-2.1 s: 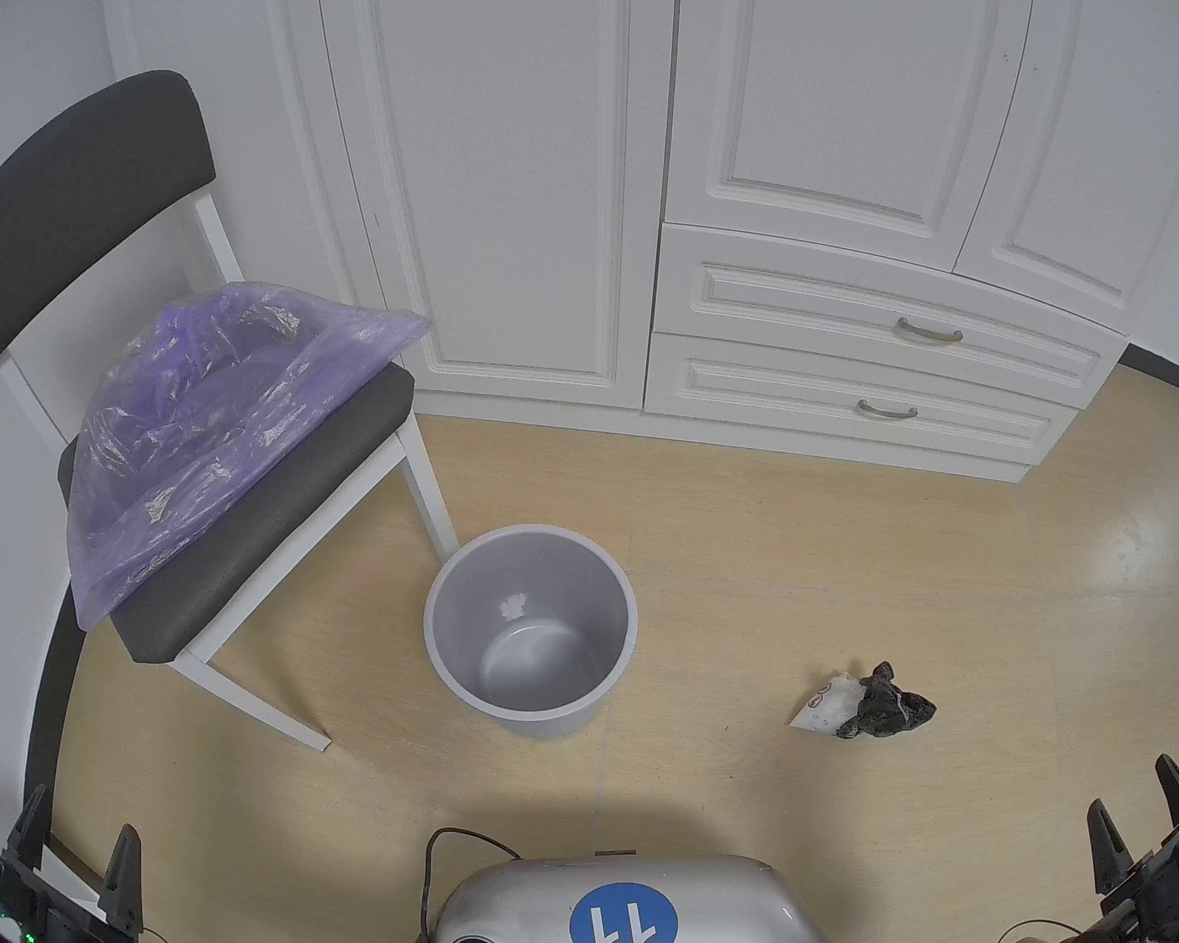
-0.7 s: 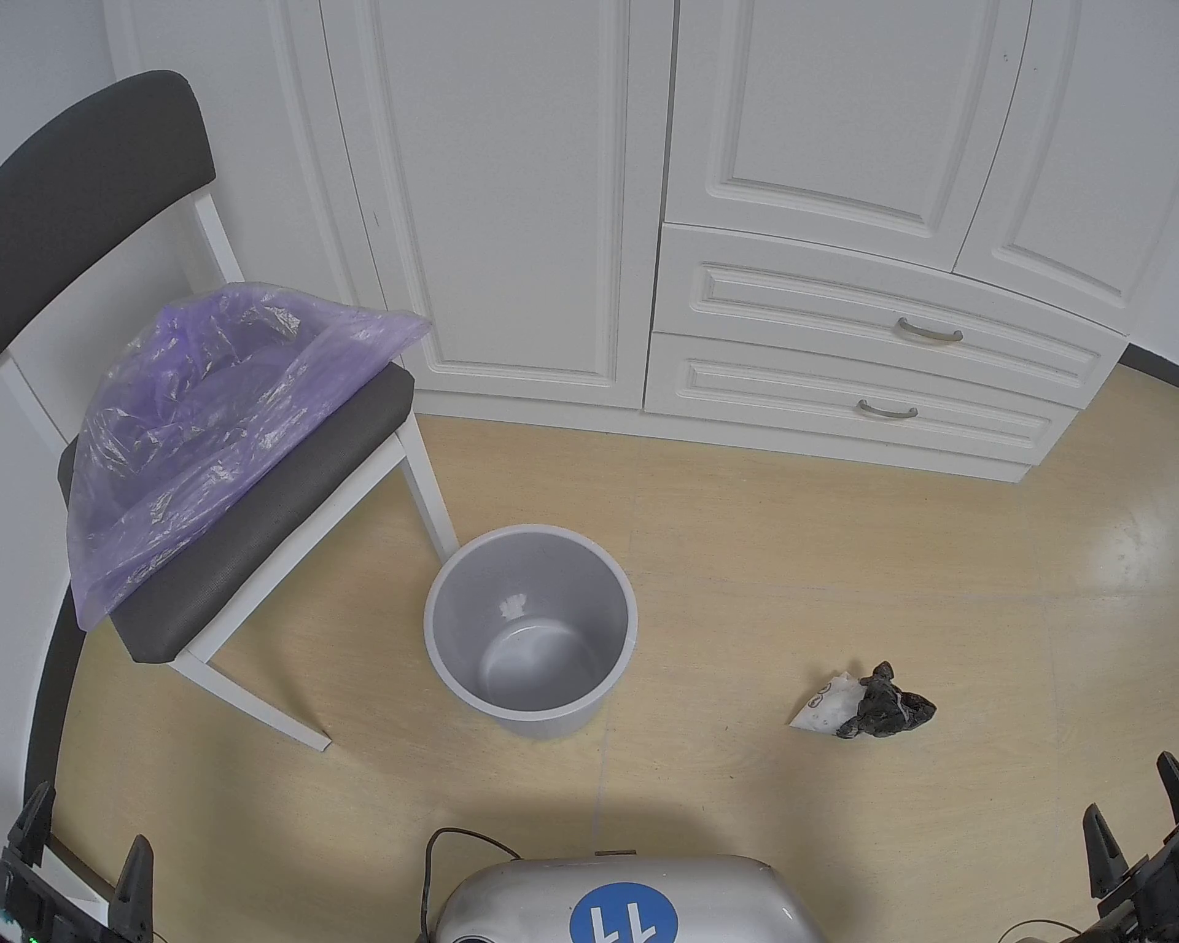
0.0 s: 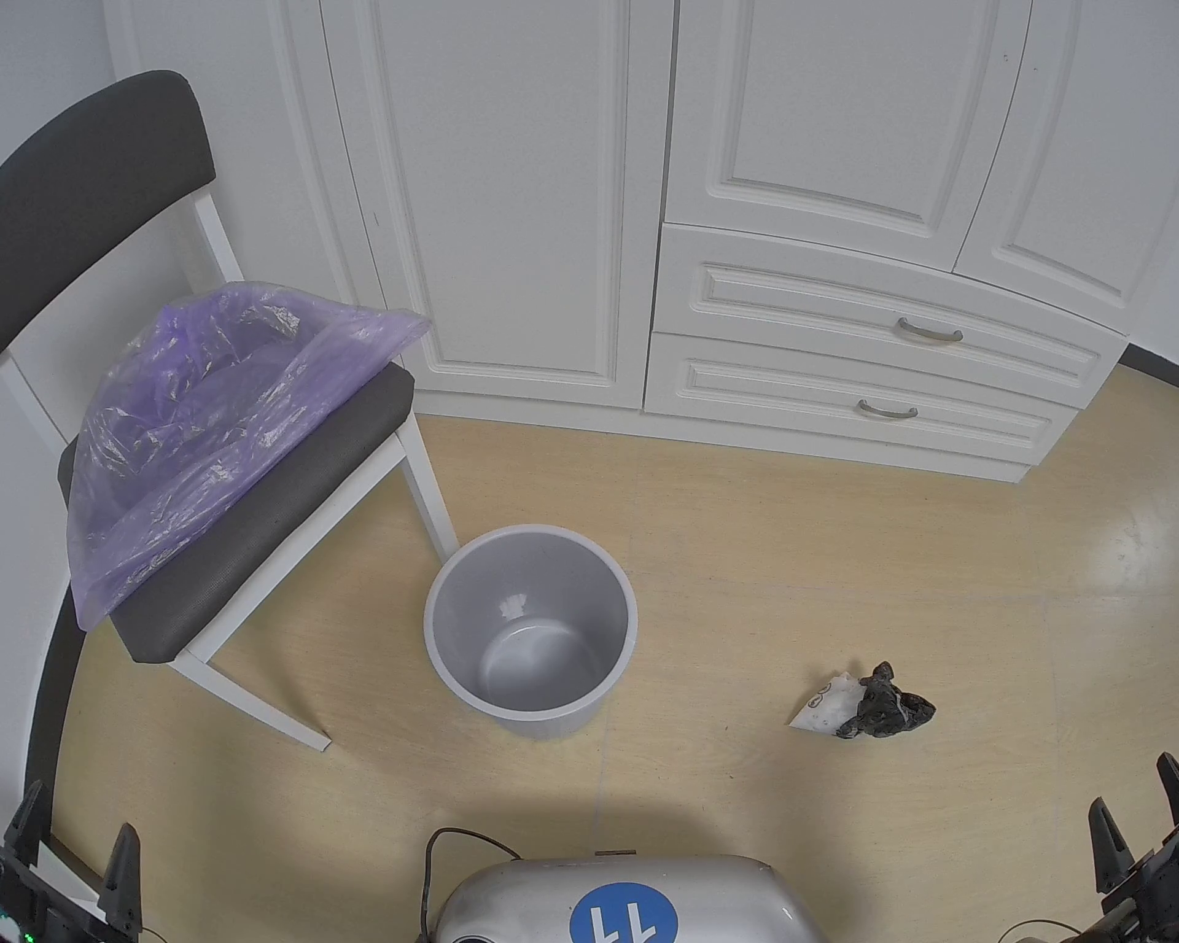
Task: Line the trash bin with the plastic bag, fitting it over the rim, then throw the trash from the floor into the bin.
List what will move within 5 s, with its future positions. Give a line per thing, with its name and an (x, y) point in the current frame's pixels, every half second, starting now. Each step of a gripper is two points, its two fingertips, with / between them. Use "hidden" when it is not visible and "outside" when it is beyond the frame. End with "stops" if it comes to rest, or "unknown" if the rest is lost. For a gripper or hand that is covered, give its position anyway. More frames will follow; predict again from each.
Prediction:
robot's left gripper: (44, 786)/(128, 826) outside/(51, 778) outside/(61, 700) (2, 603)/(82, 651) (7, 609)/(79, 650) (9, 592)/(79, 626) (24, 590)/(93, 607) (14, 563)/(84, 562) (25, 581)/(94, 578) (16, 550)/(84, 545) (15, 558)/(84, 553)
robot's right gripper: (1098, 802)/(1160, 760) (1139, 758)/outside (1137, 618)/outside (1115, 560)/(1167, 548) (1121, 545)/(1170, 536) (1125, 545)/(1173, 536) (1126, 549)/(1174, 539) (1131, 549)/(1178, 537) (1137, 542)/outside stops

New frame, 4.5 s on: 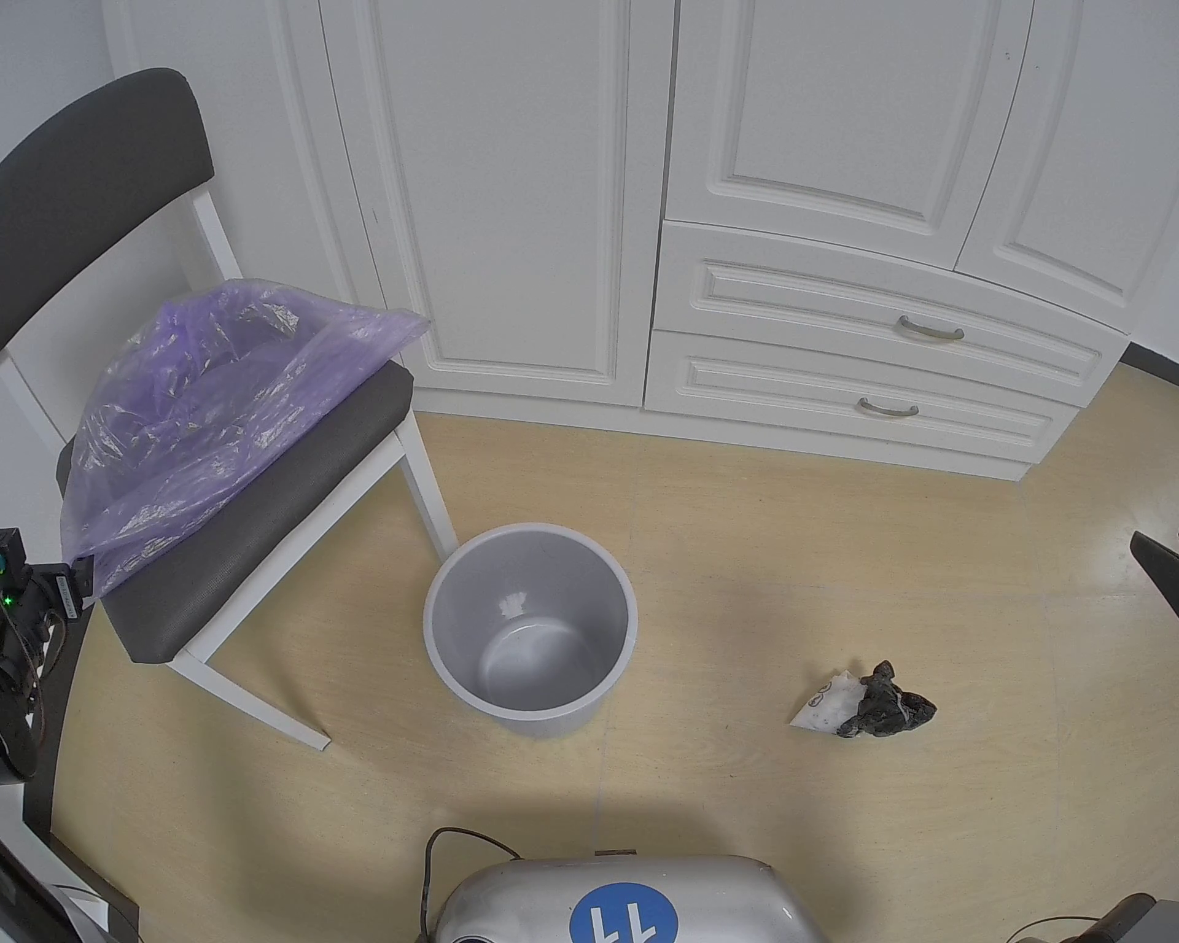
purple plastic bag: (206, 411) (203, 414) (200, 417) (198, 420) (204, 420) (228, 414) (259, 402) (294, 415) (300, 420) (297, 426) (290, 446)
robot's left gripper: (16, 550)/(84, 545) (15, 558)/(84, 553) (17, 562)/(69, 557) (38, 559)/(41, 559) (43, 501)/(47, 501) (90, 451)/(95, 451) (154, 395)/(159, 394) (167, 358)/(173, 358) (175, 328)/(181, 328) (154, 284)/(159, 283) (141, 257)/(146, 255)
robot's right gripper: (1138, 540)/outside (1140, 538)/outside (1140, 538)/outside (1143, 527)/outside (1173, 486)/outside (1166, 475)/outside (1106, 499)/(1149, 482) (973, 494)/(1045, 475) (784, 607)/(886, 561) (683, 660)/(794, 618) (635, 682)/(747, 649)

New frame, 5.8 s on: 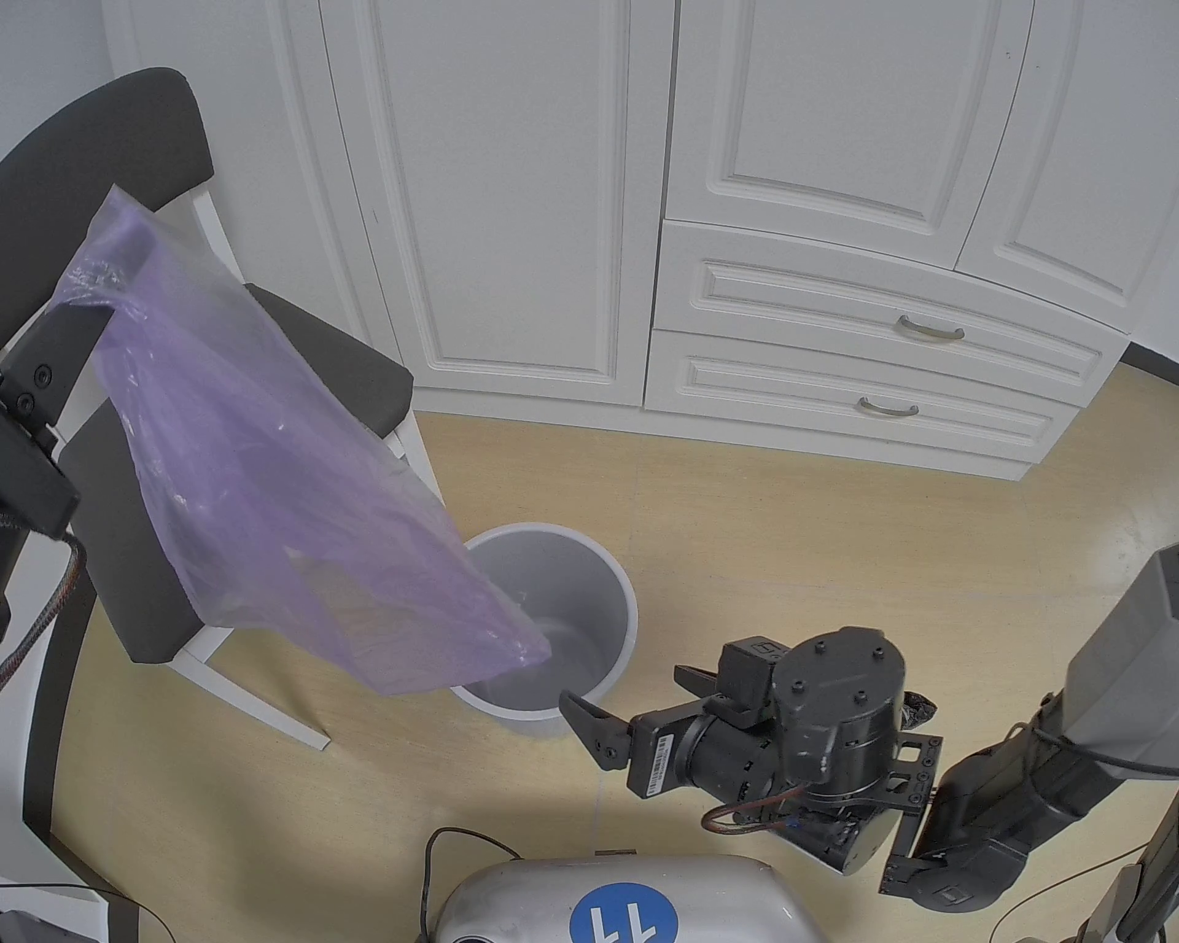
purple plastic bag: (278, 477) (274, 488) (271, 497) (273, 495) (275, 492) (268, 485) (265, 491) (284, 500) (336, 517) (497, 548) (625, 572)
robot's left gripper: (137, 238)/(141, 236) (144, 242)/(148, 240) (150, 247)/(154, 245) (151, 249)/(155, 247) (151, 244)/(155, 242) (136, 220)/(140, 218) (131, 214)/(135, 212) (133, 221)/(137, 218) (158, 255)/(163, 254) (285, 407)/(292, 409) (320, 502)/(327, 504)
robot's right gripper: (568, 697)/(677, 673) (510, 744)/(613, 723) (482, 758)/(582, 741) (473, 696)/(571, 692) (425, 676)/(522, 680) (421, 642)/(516, 652) (438, 657)/(529, 665) (460, 656)/(515, 661) (550, 580)/(556, 580) (733, 518)/(739, 518) (877, 465)/(882, 463)

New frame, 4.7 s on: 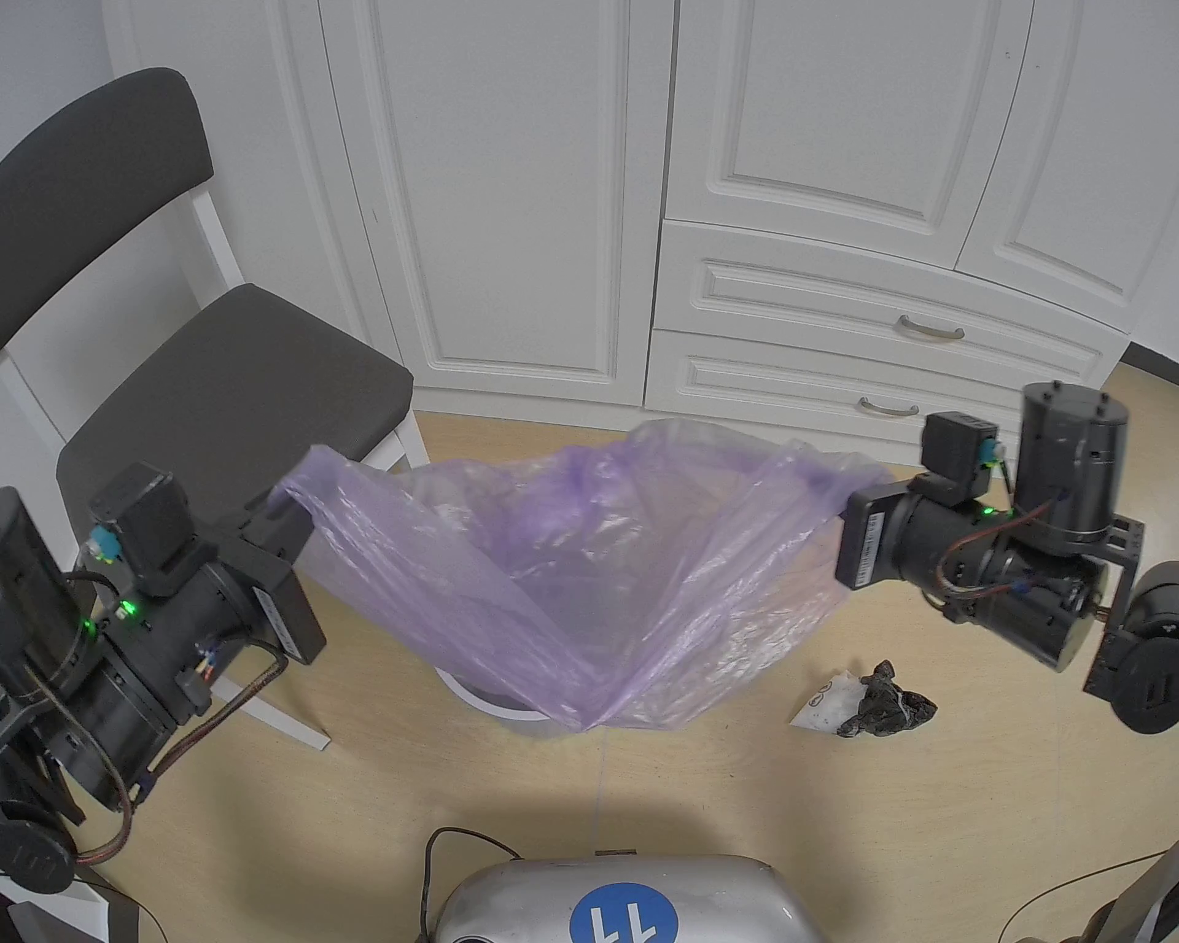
purple plastic bag: (589, 565) (621, 568) (610, 579) (599, 604) (589, 626) (590, 624) (594, 606) (601, 600) (611, 617) (553, 622) (530, 588)
robot's left gripper: (324, 472)/(330, 474) (308, 501)/(314, 503) (282, 521)/(288, 523) (254, 531)/(259, 534) (243, 529)/(249, 531) (235, 530)/(241, 532) (258, 491)/(263, 494) (315, 459)/(322, 462) (414, 484)/(422, 487) (449, 447)/(456, 449) (495, 360)/(503, 361)
robot's right gripper: (816, 479)/(821, 478) (898, 479)/(903, 477) (905, 550)/(909, 546) (909, 589)/(914, 585) (923, 602)/(927, 598) (934, 602)/(938, 597) (931, 562)/(935, 558) (901, 547)/(906, 542) (830, 535)/(836, 530) (695, 597)/(701, 592) (649, 594)/(655, 590)

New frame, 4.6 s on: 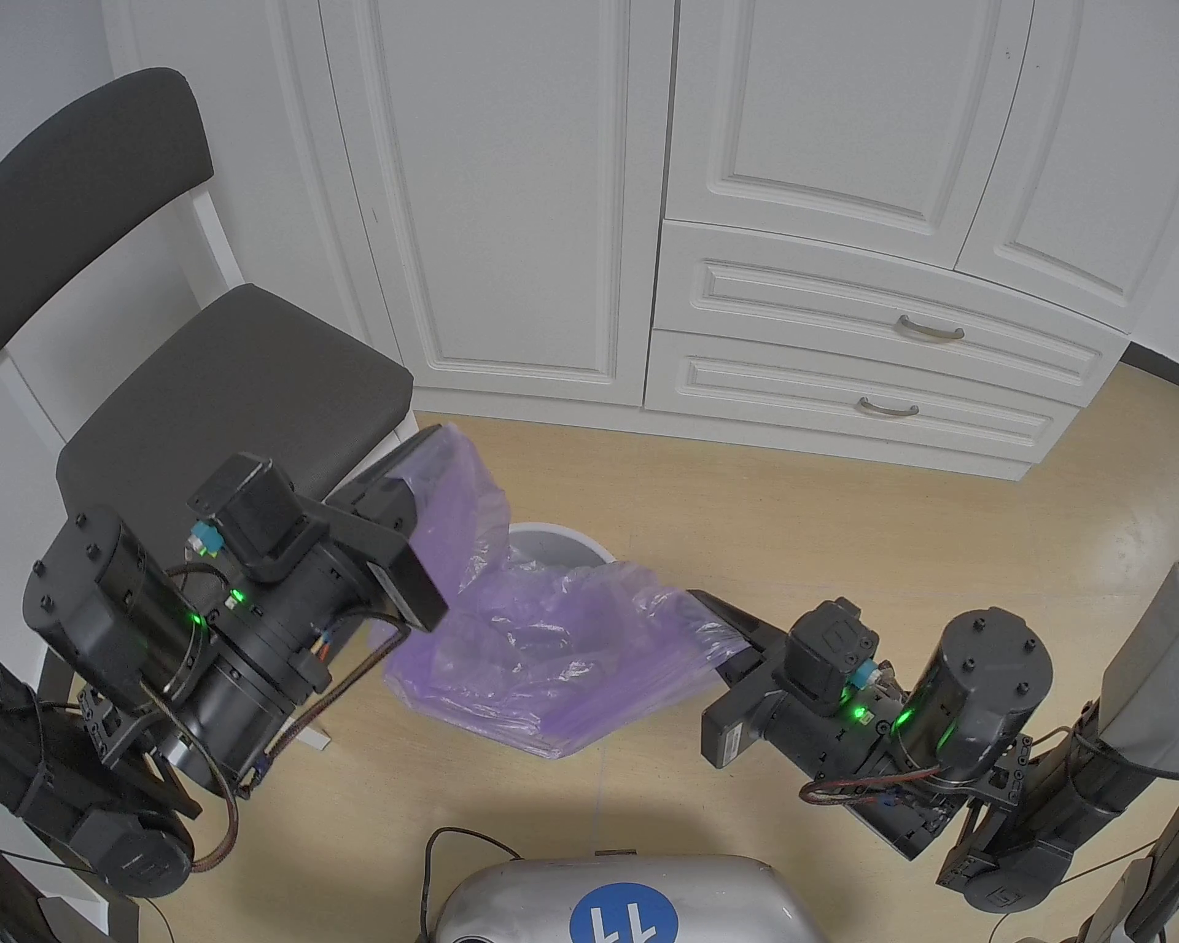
purple plastic bag: (538, 623) (528, 579) (514, 569) (507, 605) (521, 642) (532, 641) (533, 638) (536, 637) (542, 638) (545, 643) (564, 648)
robot's left gripper: (436, 434)/(444, 435) (510, 361)/(517, 362) (474, 415)/(482, 417) (470, 457)/(477, 459) (517, 524)/(523, 526) (533, 535)/(538, 536) (484, 534)/(489, 534) (467, 534)/(471, 533) (445, 537)/(450, 537) (375, 565)/(380, 566) (356, 582)/(361, 583)
robot's right gripper: (683, 604)/(689, 600) (631, 582)/(637, 579) (586, 565)/(592, 563) (587, 570)/(593, 569) (604, 615)/(609, 613) (615, 602)/(621, 602) (631, 586)/(636, 586) (661, 584)/(664, 584) (680, 584)/(684, 584) (727, 608)/(732, 607) (764, 634)/(768, 632)

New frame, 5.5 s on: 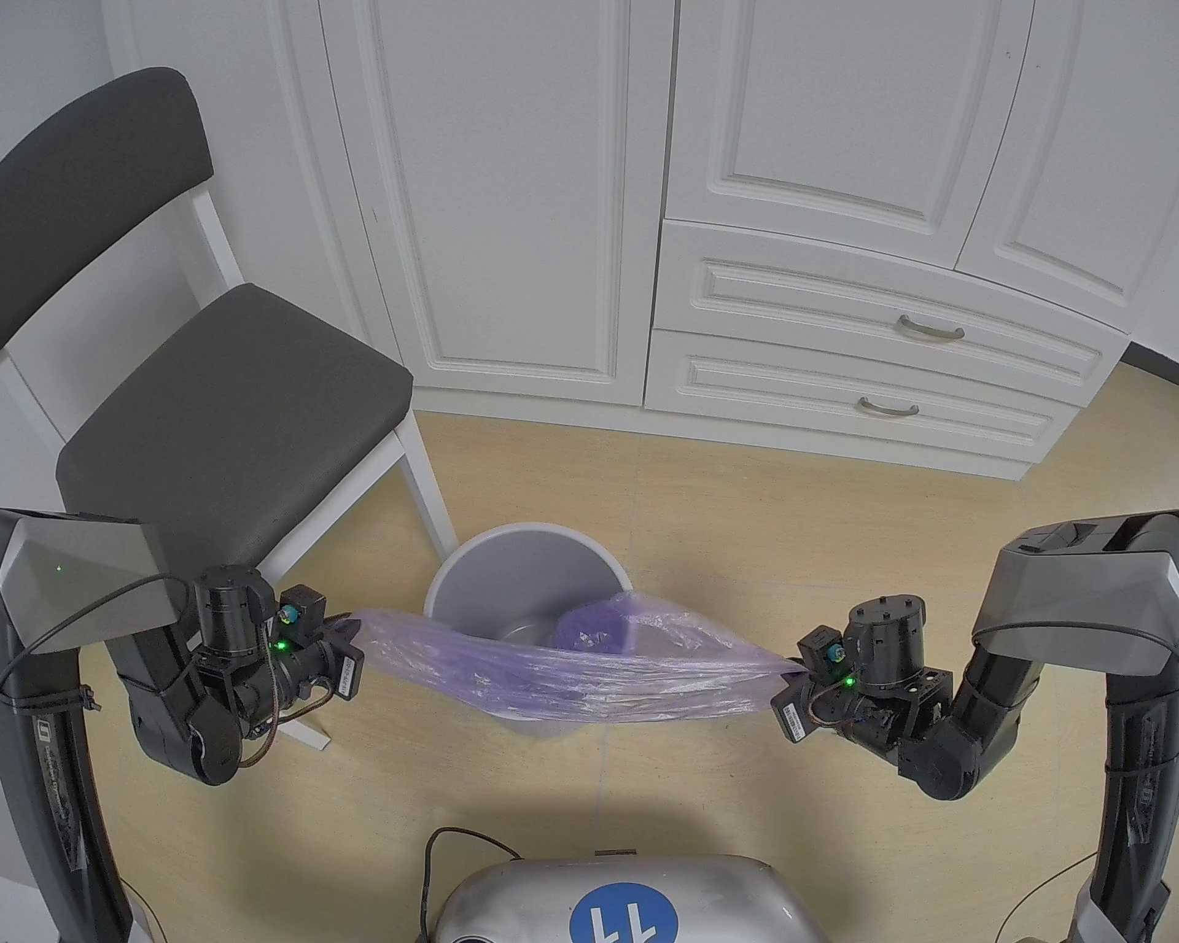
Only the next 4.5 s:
robot's left gripper: (351, 618)/(355, 620) (339, 618)/(343, 620) (348, 656)/(352, 659) (371, 667)/(375, 669) (379, 626)/(383, 628) (370, 597)/(375, 598) (371, 628)/(375, 629) (356, 625)/(360, 626) (349, 610)/(353, 612) (345, 600)/(349, 602)
robot's right gripper: (784, 668)/(788, 665) (803, 671)/(806, 668) (795, 709)/(798, 705) (768, 717)/(771, 714) (759, 657)/(763, 655) (739, 619)/(744, 618) (753, 642)/(757, 640) (761, 635)/(765, 633) (768, 612)/(773, 610) (772, 600)/(776, 599)

